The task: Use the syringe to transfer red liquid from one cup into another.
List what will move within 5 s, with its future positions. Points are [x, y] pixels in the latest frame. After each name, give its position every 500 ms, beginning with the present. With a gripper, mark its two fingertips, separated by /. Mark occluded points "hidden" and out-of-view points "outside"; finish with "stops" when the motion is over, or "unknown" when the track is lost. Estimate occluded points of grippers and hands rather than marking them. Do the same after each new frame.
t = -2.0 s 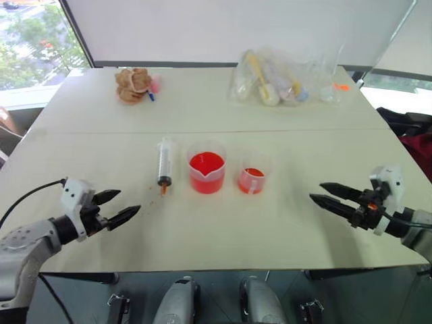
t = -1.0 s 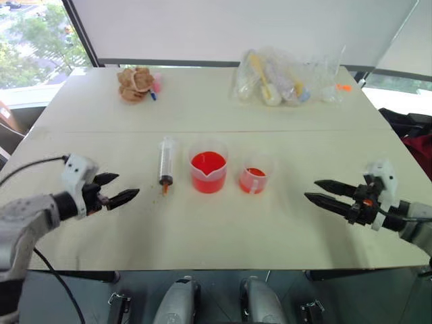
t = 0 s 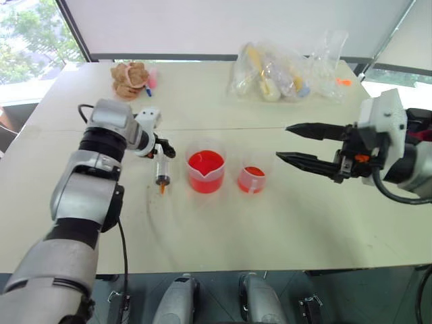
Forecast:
clear syringe with orange tip: [163, 161] [163, 161] [182, 68] [212, 97] [217, 128] [214, 138] [210, 141] [208, 141] [207, 134] [207, 127] [222, 105]
left gripper: [155, 153]/[174, 156] [161, 155]/[173, 158] [188, 63]/[194, 65] [212, 84]/[227, 96] [214, 114]/[231, 128] [211, 125]/[227, 138] [206, 130]/[222, 142] [203, 132]/[219, 142] [202, 130]/[218, 139] [200, 128]/[216, 136] [214, 105]/[233, 114]
right gripper: [285, 129]/[275, 153] [289, 128]/[278, 152] [315, 85]/[298, 108] [300, 44]/[279, 70] [253, 57]/[235, 83] [232, 86]/[220, 105] [221, 98]/[215, 108] [214, 102]/[213, 107] [214, 92]/[213, 97] [215, 82]/[213, 87] [274, 55]/[254, 71]

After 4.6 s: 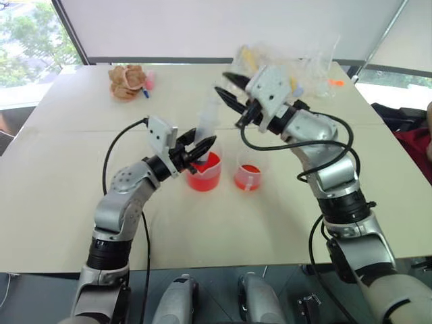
clear syringe with orange tip: [207, 127] [225, 100] [243, 73] [264, 96] [269, 122] [268, 125] [269, 124] [271, 124] [268, 127] [265, 57] [179, 109]
left gripper: [200, 128]/[217, 136] [218, 100]/[237, 109] [235, 72]/[257, 81] [256, 93]/[277, 104] [263, 118]/[281, 129] [261, 121]/[279, 132] [262, 119]/[281, 130] [266, 117]/[285, 128] [266, 111]/[284, 122] [257, 40]/[283, 44] [180, 97]/[191, 100]
right gripper: [222, 74]/[214, 86] [287, 50]/[265, 68] [352, 27]/[315, 49] [352, 27]/[315, 53] [314, 47]/[285, 76] [298, 62]/[285, 79] [290, 71]/[286, 77] [291, 78]/[285, 85] [291, 82]/[274, 99] [360, 54]/[332, 70] [289, 101]/[278, 131]

